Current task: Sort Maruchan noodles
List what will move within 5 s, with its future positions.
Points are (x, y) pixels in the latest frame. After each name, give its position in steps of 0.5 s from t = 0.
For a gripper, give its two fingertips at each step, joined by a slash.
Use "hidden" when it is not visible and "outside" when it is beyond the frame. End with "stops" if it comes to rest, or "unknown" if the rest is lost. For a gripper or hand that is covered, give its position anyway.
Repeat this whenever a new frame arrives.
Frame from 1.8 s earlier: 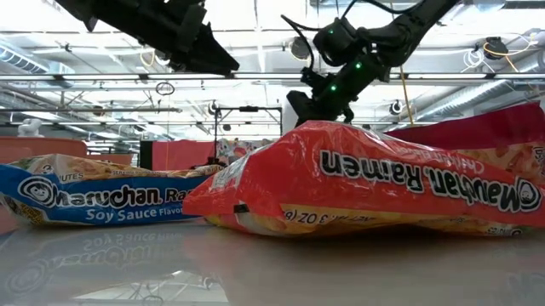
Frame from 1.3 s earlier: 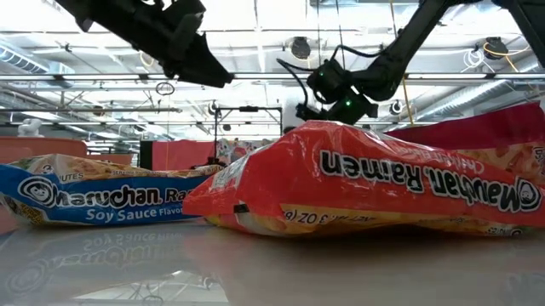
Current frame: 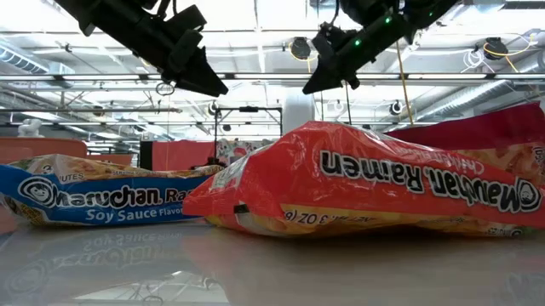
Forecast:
dark red roast beef ramen packet: (482, 158) (482, 158) (482, 158) (482, 158) (482, 158) (482, 158) (482, 158) (482, 158) (479, 161) (467, 164) (447, 159)
robot's left gripper: (220, 94)/(227, 92) (205, 108)/(212, 99) (193, 92)/(198, 75) (189, 105)/(188, 87) (188, 105)/(180, 85) (194, 95)/(184, 73) (206, 100)/(201, 84) (206, 101)/(203, 84) (207, 101)/(203, 85) (208, 102)/(205, 86) (234, 84)/(231, 65)
robot's right gripper: (305, 91)/(305, 91) (311, 95)/(311, 95) (332, 91)/(333, 92) (356, 74)/(355, 80) (383, 69)/(376, 81) (427, 87)/(416, 101) (479, 83)/(451, 101) outside/(488, 72) (527, 110)/(472, 117) (486, 133)/(485, 134) (421, 98)/(421, 98)

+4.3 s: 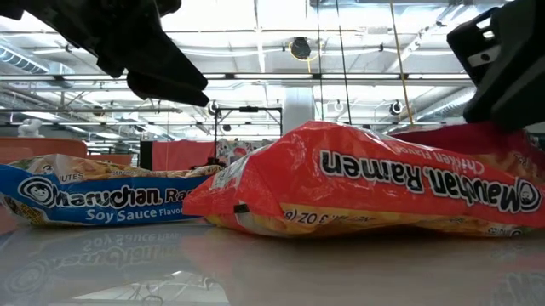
dark red roast beef ramen packet: (475, 165) (456, 162) (434, 155) (413, 148) (401, 146) (393, 147) (386, 149) (360, 138) (311, 125) (248, 123) (241, 125)
robot's left gripper: (208, 102)/(205, 86) (220, 87)/(219, 66) (254, 92)/(250, 83) (319, 73)/(319, 84) (348, 92)/(350, 112) (347, 119)/(346, 128) (347, 119)/(345, 133) (345, 125)/(345, 125) (289, 80)/(289, 80) (245, 85)/(245, 85) (232, 94)/(232, 94)
robot's right gripper: (496, 120)/(476, 121) (447, 113)/(447, 113) (412, 91)/(412, 91) (396, 87)/(396, 87) (391, 82)/(391, 82) (377, 91)/(377, 91) (374, 97)/(374, 97) (363, 98)/(362, 98) (352, 24)/(349, 29) (295, 89)/(307, 90) (245, 122)/(262, 126)

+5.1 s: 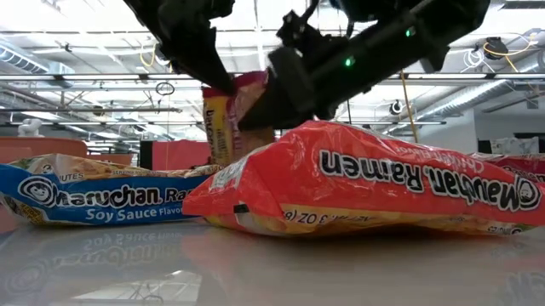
dark red roast beef ramen packet: (241, 126) (244, 123) (243, 114) (267, 99) (271, 94) (271, 85) (270, 75) (208, 64) (142, 52) (84, 66) (58, 87)
robot's left gripper: (233, 93)/(233, 93) (228, 94)/(228, 94) (219, 91)/(218, 85) (233, 80)/(234, 67) (248, 101)/(254, 97) (254, 98)/(258, 97) (245, 79)/(248, 76) (233, 24)/(234, 14) (157, 26)/(152, 16) (71, 49)/(62, 40) (64, 73)/(55, 67)
robot's right gripper: (245, 130)/(262, 132) (254, 144)/(260, 143) (256, 132)/(258, 134) (287, 117)/(285, 119) (283, 107)/(280, 109) (281, 111)/(279, 113) (281, 80)/(281, 84) (301, 18)/(299, 31) outside/(318, 18) outside/(318, 18) (333, 4)/(321, 25)

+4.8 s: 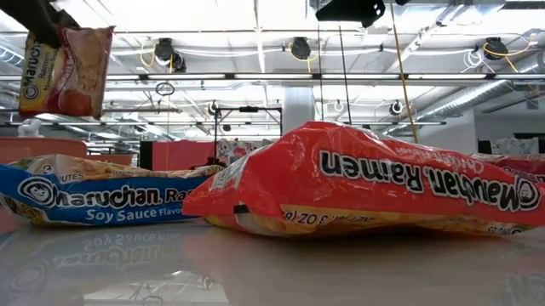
dark red roast beef ramen packet: (66, 72) (43, 117) (49, 121) (53, 150) (60, 167) stops
robot's left gripper: (67, 56)/(57, 49) (44, 104)/(33, 99) (52, 109)/(45, 105) (62, 111)/(54, 109) (64, 116)/(55, 113) (52, 139)/(42, 137) (57, 150)/(53, 152) (58, 150)/(57, 152) (72, 145)/(72, 148) (139, 77)/(139, 73) (140, 23)/(135, 15)
robot's right gripper: outside/(319, 20) (336, 1)/(323, 23) outside/(321, 19) outside/(322, 19) outside/(321, 18) outside/(321, 18) outside/(321, 18) outside/(321, 18) outside/(313, 7) outside outside

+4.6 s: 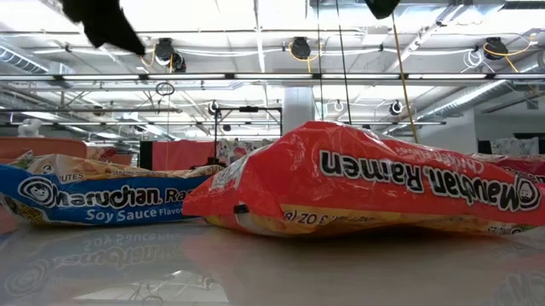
orange-red chicken ramen packet: (366, 183) (366, 183) (366, 183) (353, 182) (331, 181) (309, 180) (373, 75) (301, 41) (291, 77) (293, 95) (296, 102)
robot's left gripper: (146, 57)/(145, 52) (138, 22)/(132, 14) (136, 20)/(129, 11) (136, 19)/(129, 11) (143, 24)/(137, 17) (150, 11)/(144, 3) outside outside outside outside (199, 29)/(199, 25)
robot's right gripper: outside outside (543, 26)/(461, 97) outside/(507, 191) outside/(518, 223) (479, 181)/(479, 181) (370, 0)/(370, 1) outside (308, 39)/(308, 39) (302, 63)/(302, 63) (304, 69)/(304, 69)

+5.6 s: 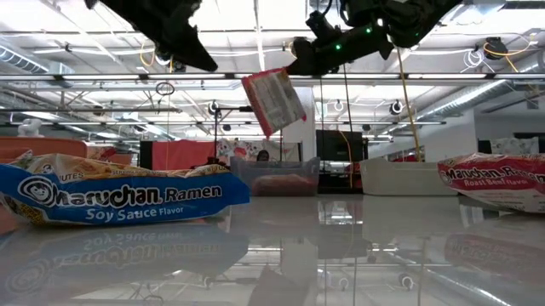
orange-red chicken ramen packet: (273, 101) (275, 103) (278, 107) (278, 107) (278, 108) (268, 116) (259, 124) (256, 134) (259, 146) (257, 152) (255, 162)
robot's left gripper: (214, 71)/(216, 69) (244, 78)/(253, 80) (250, 90)/(257, 91) (254, 97)/(255, 97) (253, 99)/(253, 99) (240, 105)/(240, 105) (238, 86)/(238, 86) (250, 120)/(250, 120) (250, 120)/(250, 120) (247, 123)/(247, 123) (246, 138)/(246, 138)
robot's right gripper: (286, 72)/(286, 72) (283, 73)/(283, 73) (284, 76)/(284, 76) (284, 76)/(284, 76) (285, 77)/(285, 77) (295, 74)/(299, 75) (315, 54)/(318, 54) stops

